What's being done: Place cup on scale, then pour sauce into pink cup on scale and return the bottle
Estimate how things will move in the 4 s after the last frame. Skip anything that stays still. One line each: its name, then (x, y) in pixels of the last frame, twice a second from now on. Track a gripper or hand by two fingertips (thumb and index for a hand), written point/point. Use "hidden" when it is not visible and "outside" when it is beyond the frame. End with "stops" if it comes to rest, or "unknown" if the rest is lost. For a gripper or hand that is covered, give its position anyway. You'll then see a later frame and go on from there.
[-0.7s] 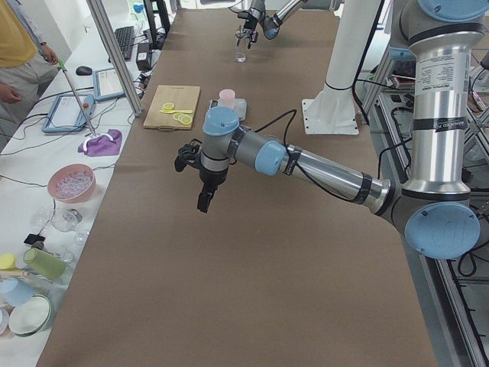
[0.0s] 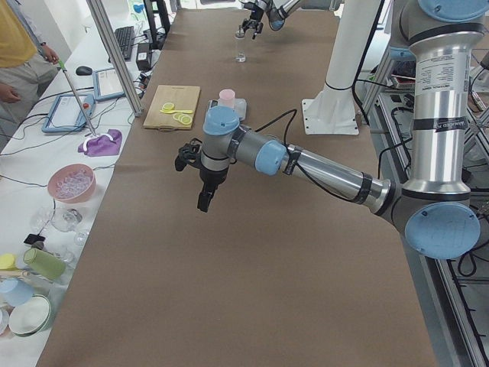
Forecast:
human hand on the left: (19, 94)/(21, 99) (20, 94)/(21, 99) (20, 94)/(22, 99) (21, 94)/(22, 99) (27, 87)/(29, 92) (36, 76)/(38, 82) (42, 68)/(45, 74) (40, 66)/(43, 72) (37, 63)/(41, 70)
human hand on the right: (51, 60)/(58, 61) (51, 60)/(58, 61) (51, 60)/(59, 61) (52, 60)/(59, 61) (58, 52)/(65, 54) (67, 42)/(74, 44) (78, 34)/(84, 36) (96, 31)/(103, 32) (113, 28)/(122, 27)
robot's left gripper: (204, 210)/(214, 190) (205, 211)/(214, 189) (206, 210)/(213, 189) (210, 208)/(217, 186) (213, 221)/(218, 198) (222, 225)/(226, 201) stops
robot's right gripper: (252, 40)/(243, 37) (236, 32)/(230, 28) (219, 31)/(217, 27) (215, 25)/(213, 20) (228, 12)/(226, 6) (242, 11)/(240, 4) (251, 11)/(249, 5) (257, 11)/(256, 5) (260, 9)/(259, 3)

